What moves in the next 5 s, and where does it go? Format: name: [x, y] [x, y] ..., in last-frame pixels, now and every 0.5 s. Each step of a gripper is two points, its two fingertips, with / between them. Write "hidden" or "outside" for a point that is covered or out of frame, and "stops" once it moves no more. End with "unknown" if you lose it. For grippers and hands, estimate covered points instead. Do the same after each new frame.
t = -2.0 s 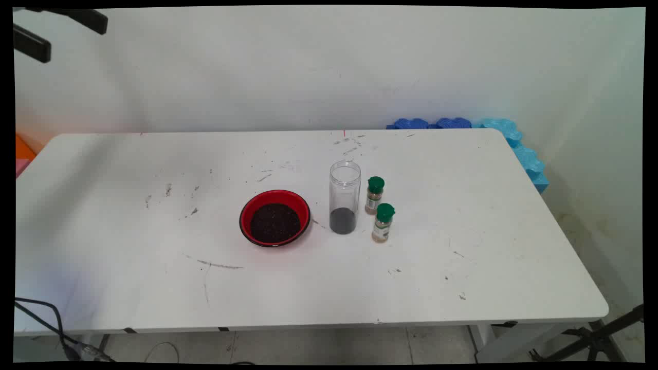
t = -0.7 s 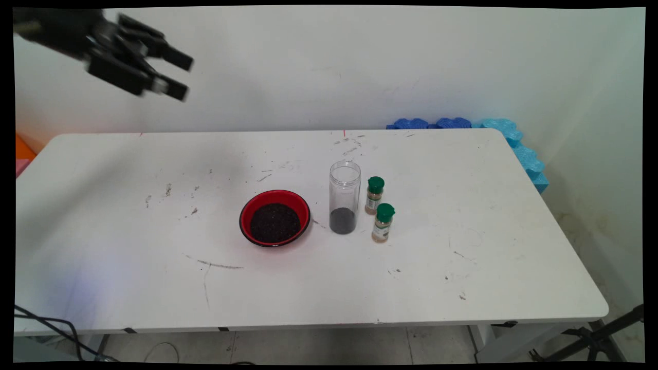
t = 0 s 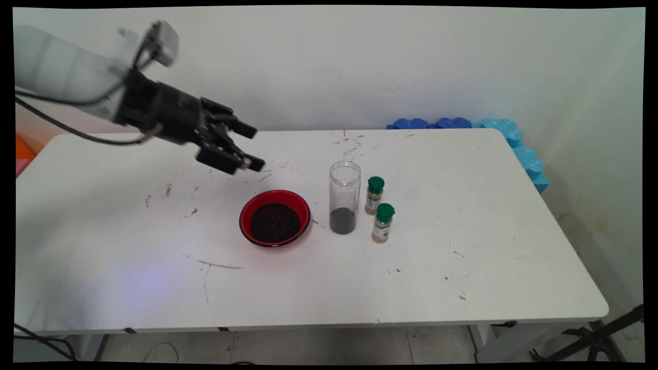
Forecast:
clear plastic jar: [344, 197] [344, 197] [344, 197] [344, 197] [344, 197] [346, 195] [347, 196] [347, 196] [350, 194] [345, 189] [334, 178]
black two-finger gripper: [262, 165]/[255, 133] [296, 185]/[285, 152] [320, 196]/[308, 164] [334, 203]/[322, 172] [341, 203]/[329, 175] [349, 204]/[337, 177] [354, 205]/[341, 177] [358, 206]/[345, 178] [361, 199]/[352, 181] [356, 195]/[347, 173] [347, 184]/[337, 161]

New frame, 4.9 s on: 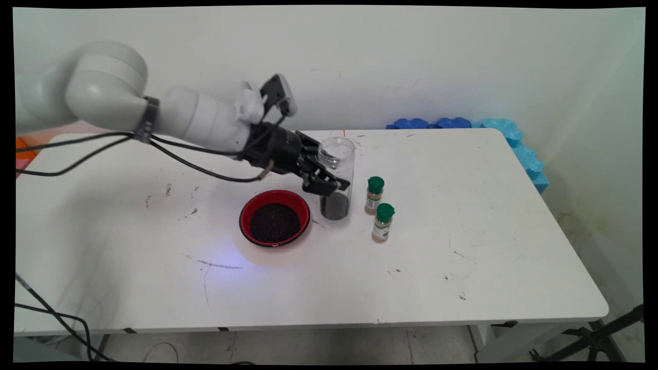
clear plastic jar: [336, 179] [323, 172] [309, 164] [295, 178] [299, 178] [304, 186] [311, 190] [317, 189] [316, 186] [311, 185] [310, 184]
black two-finger gripper: [349, 185]/[339, 162] [336, 176]/[325, 155] [323, 166]/[311, 147] [310, 170]/[298, 160] [311, 163]/[294, 167] [312, 166]/[294, 179] [316, 161]/[298, 186] [318, 158]/[303, 191] [314, 160]/[302, 196] [307, 163]/[298, 199] [303, 165]/[297, 201]

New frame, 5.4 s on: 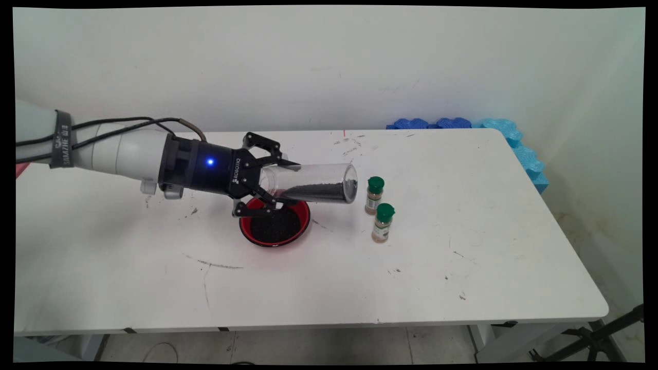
clear plastic jar: [308, 183] [310, 178] [313, 171] [316, 165] [315, 158] [314, 152] [316, 145] [319, 136] [323, 127] [325, 120] [324, 115]
black two-finger gripper: [300, 166]/[296, 201] [301, 165]/[299, 198] [303, 161]/[303, 193] [304, 157]/[307, 188] [304, 151]/[308, 181] [303, 146]/[308, 174] [306, 140]/[311, 169] [307, 134]/[314, 163] [311, 127]/[318, 156] [311, 120]/[320, 150] [310, 116]/[319, 147]

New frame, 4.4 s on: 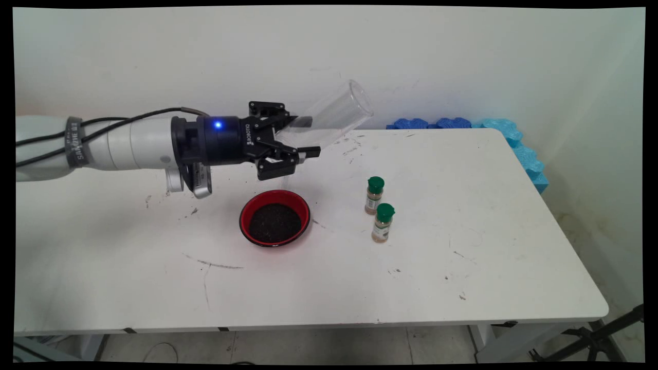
clear plastic jar: [325, 121] [324, 115] [322, 114] [321, 122] [322, 138] [320, 151] [318, 164] [317, 176] [313, 167] [310, 153] [316, 150]
black two-finger gripper: [311, 121]/[320, 151] [311, 116]/[319, 147] [309, 115]/[318, 146] [309, 121]/[316, 155] [310, 127]/[314, 163] [312, 132]/[311, 166] [315, 137]/[307, 168] [317, 142]/[304, 169] [318, 144]/[303, 156] [322, 144]/[308, 139] [328, 151]/[319, 134]

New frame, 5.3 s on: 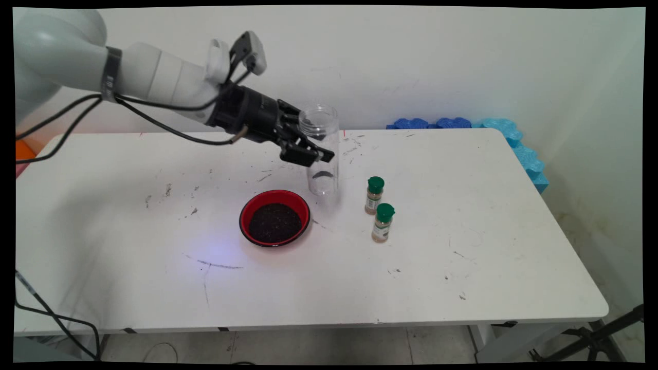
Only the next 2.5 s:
clear plastic jar: [322, 151] [331, 167] [336, 182] [338, 189] [339, 195] [344, 201]
black two-finger gripper: [332, 157]/[325, 135] [343, 175]/[336, 150] [347, 189]/[340, 164] [350, 195]/[343, 173] [352, 201]/[343, 180] [353, 207]/[341, 178]

